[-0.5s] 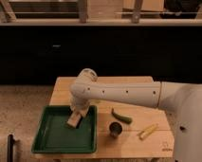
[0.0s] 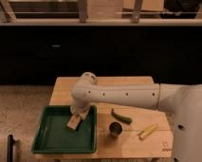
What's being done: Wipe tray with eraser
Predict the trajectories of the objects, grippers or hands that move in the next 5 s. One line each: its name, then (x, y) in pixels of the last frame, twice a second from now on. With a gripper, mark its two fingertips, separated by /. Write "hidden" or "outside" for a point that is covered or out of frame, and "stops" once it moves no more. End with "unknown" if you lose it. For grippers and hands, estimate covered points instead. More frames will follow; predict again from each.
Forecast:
wooden block eraser: (75, 122) (74, 124) (72, 126) (71, 127) (71, 129) (70, 131) (72, 133) (77, 131) (74, 125) (67, 130) (71, 136)
robot's right gripper: (77, 114)/(76, 114) (75, 116)/(74, 115) (74, 118)/(73, 118) (73, 119)/(72, 118) (72, 120)/(71, 119) (73, 124)/(71, 123) (73, 127)/(71, 126) (78, 124)/(77, 124) (76, 118)/(75, 118) (68, 123)/(66, 122) (67, 133)/(66, 132)

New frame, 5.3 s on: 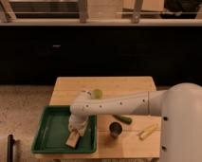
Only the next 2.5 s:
wooden block eraser: (73, 140) (72, 133) (71, 127) (72, 132) (72, 136) (73, 139)
robot's right gripper: (74, 132)/(73, 132) (78, 124)/(76, 124) (72, 120)/(70, 120) (66, 123)/(65, 122) (67, 132)/(65, 132) (76, 131)/(75, 131)

